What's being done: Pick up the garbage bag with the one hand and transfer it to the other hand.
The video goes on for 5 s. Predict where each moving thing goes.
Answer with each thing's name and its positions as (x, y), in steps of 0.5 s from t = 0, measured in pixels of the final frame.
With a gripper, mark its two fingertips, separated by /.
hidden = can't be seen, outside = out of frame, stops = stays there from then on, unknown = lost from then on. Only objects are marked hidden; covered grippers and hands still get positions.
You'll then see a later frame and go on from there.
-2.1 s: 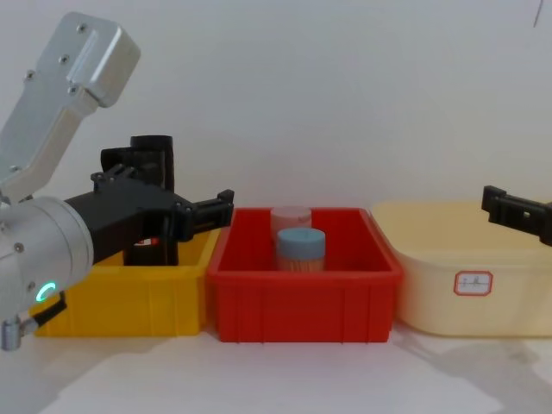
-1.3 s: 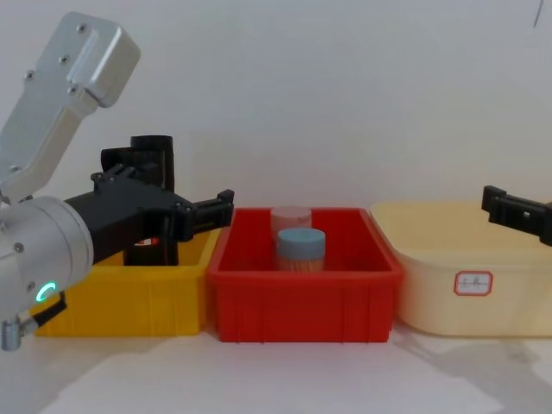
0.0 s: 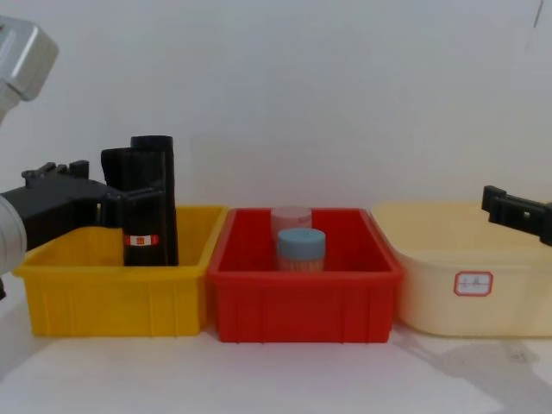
black garbage bag roll with label: (141, 230) (141, 230) (141, 230) (141, 230) (141, 230) (146, 213) (152, 140) (179, 80) (243, 87) (323, 129) (369, 152)
robot's left gripper: (88, 165)/(159, 186) (79, 174)/(148, 190) (97, 176)/(163, 191) (109, 165)/(173, 178) (116, 162)/(166, 170) (132, 158)/(164, 163) (131, 86)/(166, 90) (154, 3)/(190, 5) (224, 13)/(257, 13) (310, 60)/(341, 60) (364, 85)/(394, 86)

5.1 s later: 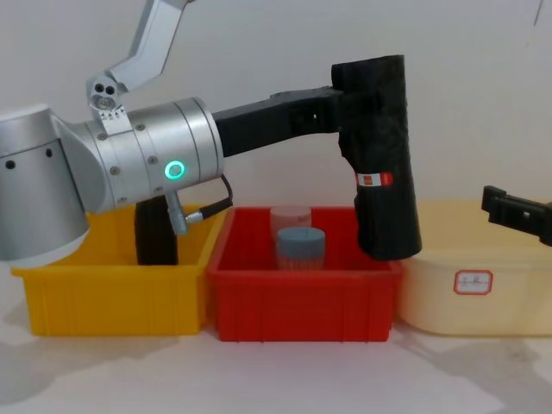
black garbage bag roll with label: (379, 157) (381, 154) (382, 153) (382, 152) (382, 152) (379, 153) (379, 153) (377, 153) (383, 144) (391, 132) (455, 119)
robot's left gripper: (366, 85)/(396, 86) (369, 81)/(398, 83) (369, 80)/(399, 82) (370, 80)/(399, 82) (370, 80)/(399, 81) (370, 80)/(399, 81) (370, 80)/(399, 82) (369, 80)/(399, 82) (370, 79)/(399, 81) (361, 79)/(409, 82) (356, 79)/(413, 83)
robot's right gripper: (484, 197)/outside (480, 198)/outside (441, 190)/(512, 167) (401, 168)/(467, 142) (368, 163)/(430, 137) (343, 168)/(402, 142) (334, 175)/(390, 151) (328, 183)/(377, 163) (336, 164)/(365, 154) (349, 142)/(379, 133) (413, 130)/(442, 121)

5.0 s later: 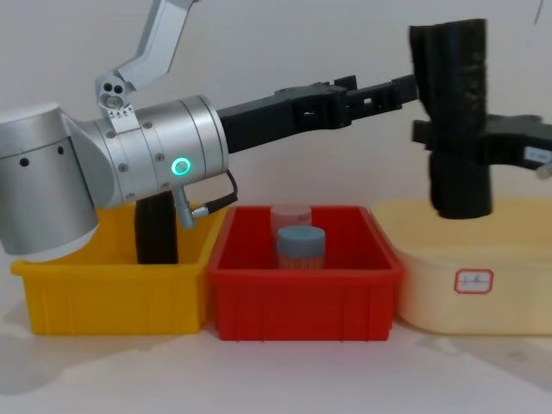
toothpick jar with blue lid: (301, 273) (301, 273) (301, 273) (301, 273) (301, 273) (301, 273) (301, 273) (301, 273) (301, 273) (301, 273) (302, 259)
robot's left gripper: (356, 79)/(413, 83) (356, 79)/(413, 83) (356, 79)/(413, 83) (321, 81)/(377, 84) (230, 82)/(285, 86) (151, 81)/(208, 87) (124, 79)/(182, 87) (116, 78)/(175, 87) stops
robot's right gripper: (413, 130)/(442, 121) (506, 125)/(544, 114) (535, 125)/outside (485, 109)/(539, 82) (396, 135)/(441, 108) (324, 163)/(364, 137) (290, 185)/(326, 160) (280, 213)/(312, 188) (286, 236)/(316, 210) (292, 250)/(321, 221) (288, 252)/(311, 227)

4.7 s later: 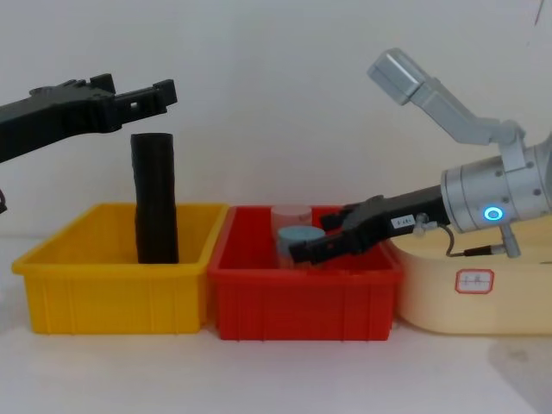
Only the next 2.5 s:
toothpick jar with blue lid: (301, 273) (302, 251) (304, 229) (347, 214) (419, 204) (476, 196)
robot's right gripper: (290, 254)/(319, 223) (288, 248)/(307, 227) (288, 222)/(308, 203) (328, 138)/(351, 121) (416, 115)/(444, 99) (468, 179)/(502, 158)

